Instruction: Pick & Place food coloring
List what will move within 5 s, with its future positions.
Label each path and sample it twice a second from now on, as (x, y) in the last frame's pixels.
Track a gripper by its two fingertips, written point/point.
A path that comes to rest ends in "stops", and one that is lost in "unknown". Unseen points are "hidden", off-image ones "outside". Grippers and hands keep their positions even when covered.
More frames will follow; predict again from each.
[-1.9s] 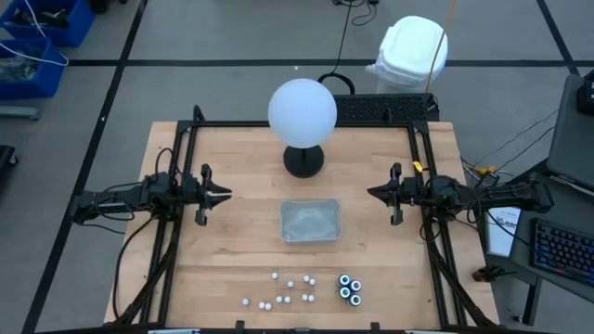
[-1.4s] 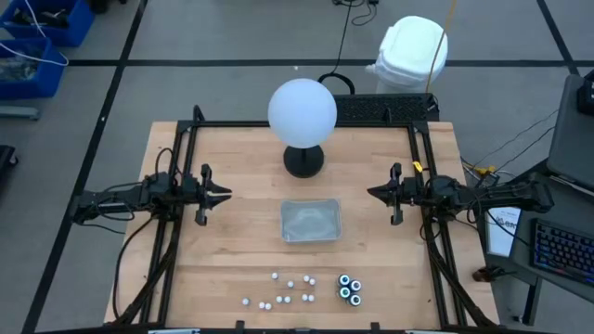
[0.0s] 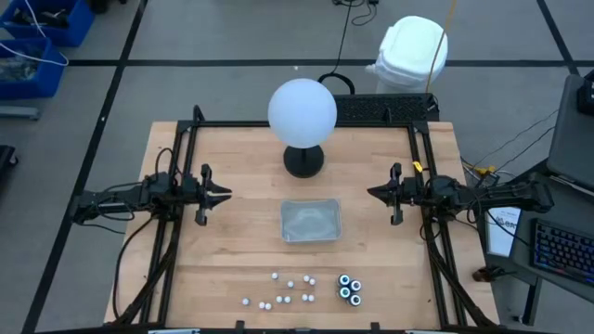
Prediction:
robot's left gripper: (233, 192)/(232, 196) (233, 192)/(232, 196) (233, 192)/(232, 196) (232, 191)/(232, 196) (232, 191)/(232, 196) (231, 190)/(231, 194) (227, 179)/(227, 184) stops
robot's right gripper: (366, 193)/(366, 193) (366, 193)/(366, 193) (366, 193)/(366, 193) (366, 193)/(366, 193) (366, 193)/(366, 193) (367, 192)/(367, 192) (366, 192)/(366, 192) (367, 188)/(367, 187) (365, 204)/(365, 197) (373, 258)/(370, 242) (363, 330)/(362, 313)

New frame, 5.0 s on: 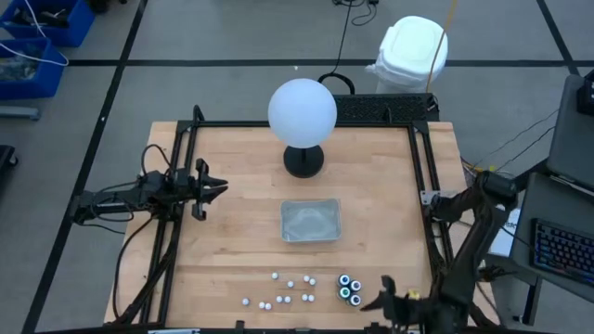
robot's right gripper: (363, 330)/(362, 313) (363, 324)/(364, 308) (359, 318)/(360, 303) (358, 316)/(359, 301) (362, 307)/(364, 293) (355, 304)/(357, 291) (355, 306)/(357, 293) (352, 305)/(354, 292) (352, 305)/(353, 293) (351, 308)/(351, 300) (350, 321)/(349, 312)

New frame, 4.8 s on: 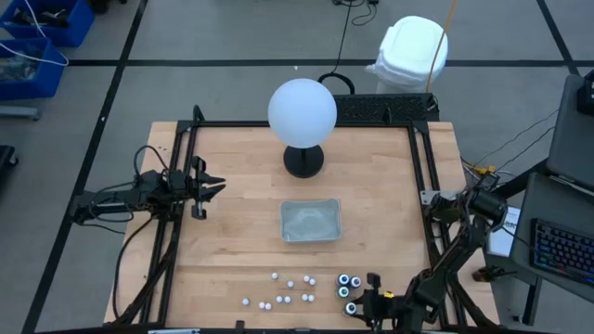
white-capped food coloring bottle: (350, 308) (351, 302) (322, 219) (293, 206) (290, 212) (293, 214) stops
robot's right gripper: (349, 315)/(349, 307) (346, 304)/(345, 294) (315, 219)/(316, 210) (291, 207)/(293, 200) (288, 213)/(290, 206) (291, 215)/(293, 208) (293, 216)/(294, 210) (292, 218)/(293, 212) stops

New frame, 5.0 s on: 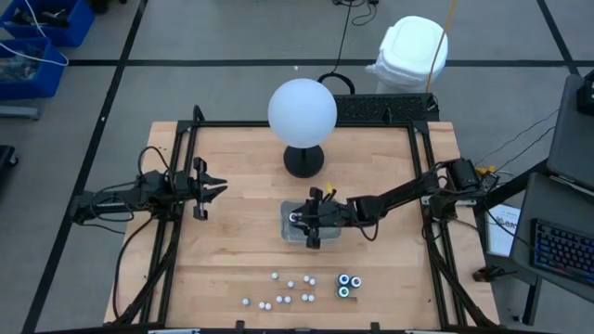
robot's right gripper: (291, 222)/(292, 211) (291, 217)/(292, 205) (292, 216)/(293, 205) (291, 217)/(292, 210) (288, 211)/(289, 205) (288, 211)/(289, 205) (286, 213)/(288, 205) (285, 214)/(288, 200) (284, 216)/(288, 199) (285, 214)/(289, 197) (294, 209)/(298, 190)

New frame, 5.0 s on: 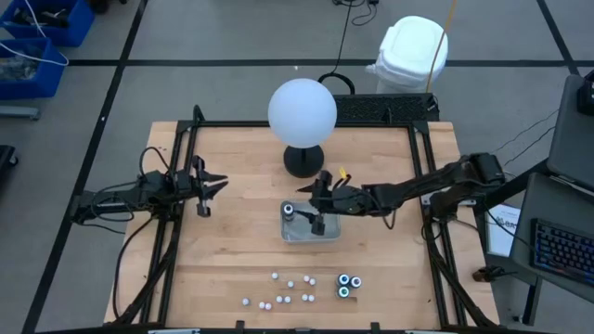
white-capped food coloring bottle: (355, 282) (355, 282) (355, 282) (355, 282) (355, 282) (355, 282) (355, 282) (354, 280) (353, 278) (353, 272) (356, 262)
robot's right gripper: (294, 209)/(298, 190) (308, 224)/(310, 204) (336, 250)/(335, 229) (359, 275)/(353, 254) (361, 287)/(354, 267) (355, 295)/(349, 274) (354, 290)/(351, 275) (354, 286)/(352, 276) (353, 283)/(352, 276) (352, 279)/(351, 272) (354, 266)/(354, 258)

